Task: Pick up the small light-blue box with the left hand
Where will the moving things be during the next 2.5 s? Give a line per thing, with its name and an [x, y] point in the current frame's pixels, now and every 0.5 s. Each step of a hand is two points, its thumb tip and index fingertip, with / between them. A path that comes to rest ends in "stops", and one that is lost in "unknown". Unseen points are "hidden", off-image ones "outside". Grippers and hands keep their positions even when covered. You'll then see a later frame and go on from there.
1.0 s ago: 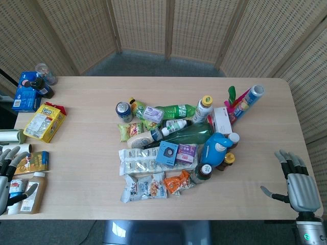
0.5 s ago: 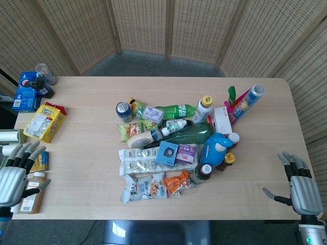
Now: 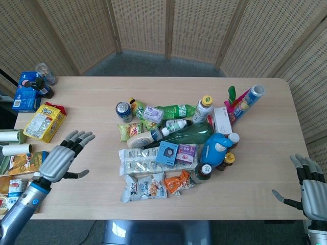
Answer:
small light-blue box: [167, 153] [167, 153] [167, 153] [173, 152] [167, 145] [127, 135]
small purple box: [186, 154] [186, 154] [186, 154] [191, 155] stops
left robot hand: [88, 171]/[95, 136] [128, 167]/[141, 135] [152, 169]/[169, 136] [170, 166]/[183, 138] [164, 160]/[176, 133] [130, 151]/[133, 119]
right robot hand: [272, 190]/[291, 156] [279, 191]/[299, 158] [283, 191]/[305, 159] [287, 193]/[311, 162] [285, 193]/[308, 162] [270, 190]/[289, 158]

